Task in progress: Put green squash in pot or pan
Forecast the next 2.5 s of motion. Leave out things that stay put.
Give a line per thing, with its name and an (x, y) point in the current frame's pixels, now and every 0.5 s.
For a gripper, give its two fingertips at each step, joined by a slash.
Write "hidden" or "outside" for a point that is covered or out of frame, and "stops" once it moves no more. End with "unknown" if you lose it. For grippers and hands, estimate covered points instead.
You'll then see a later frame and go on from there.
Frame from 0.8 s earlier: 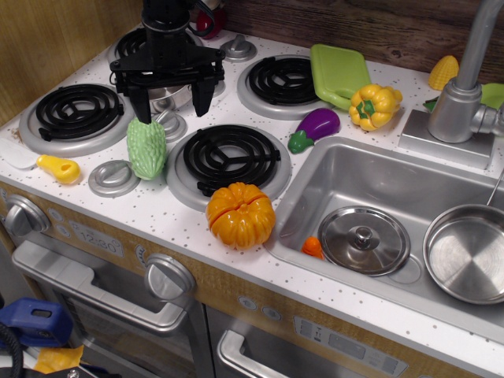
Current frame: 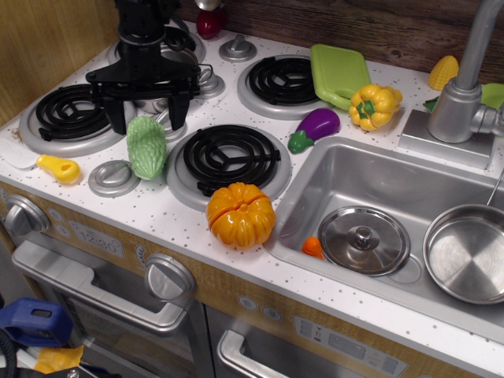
bumpy green squash: (146, 148) (147, 148) (148, 147) (132, 109) (129, 70) (139, 72)
black robot gripper: (121, 134)/(176, 130) (115, 146)/(168, 140) (124, 159)/(172, 152) (109, 126)/(159, 122) (107, 83)/(154, 85) (109, 68)/(157, 72)

